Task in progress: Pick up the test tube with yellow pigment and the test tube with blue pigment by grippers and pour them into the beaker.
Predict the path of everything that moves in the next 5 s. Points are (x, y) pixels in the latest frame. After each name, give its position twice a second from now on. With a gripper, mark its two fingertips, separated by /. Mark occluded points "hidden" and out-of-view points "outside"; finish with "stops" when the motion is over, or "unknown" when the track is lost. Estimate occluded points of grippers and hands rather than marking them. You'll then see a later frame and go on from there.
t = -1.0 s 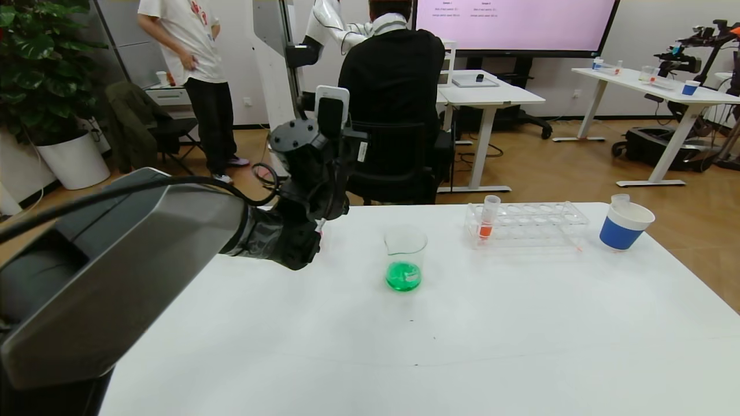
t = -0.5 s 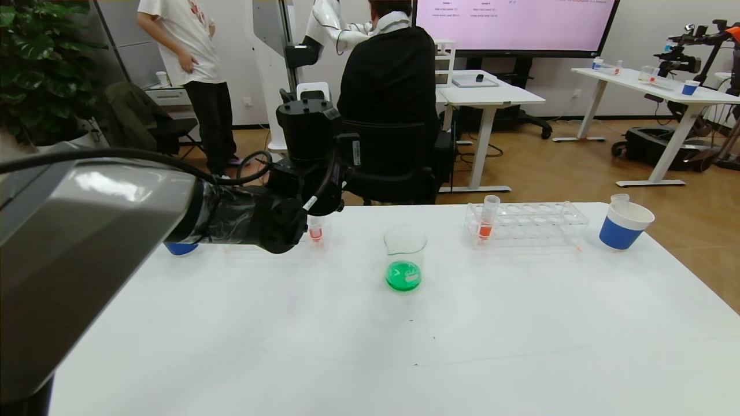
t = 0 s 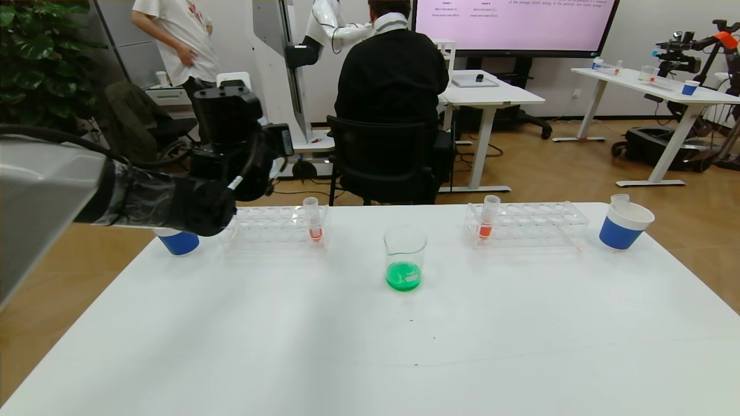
clear empty test tube: hidden (139, 176) (132, 190) (145, 195) (154, 208) hidden hidden hidden hidden (176, 230) (176, 230)
left gripper: (259, 139)/(277, 135) (138, 170)/(157, 164) (123, 186)/(142, 180) (137, 194)/(156, 188) (145, 208)/(167, 201) (147, 207)/(179, 199) (149, 206)/(191, 196) (171, 192)/(220, 182) (216, 159)/(267, 152) (155, 145)/(220, 132) (55, 165)/(120, 144)

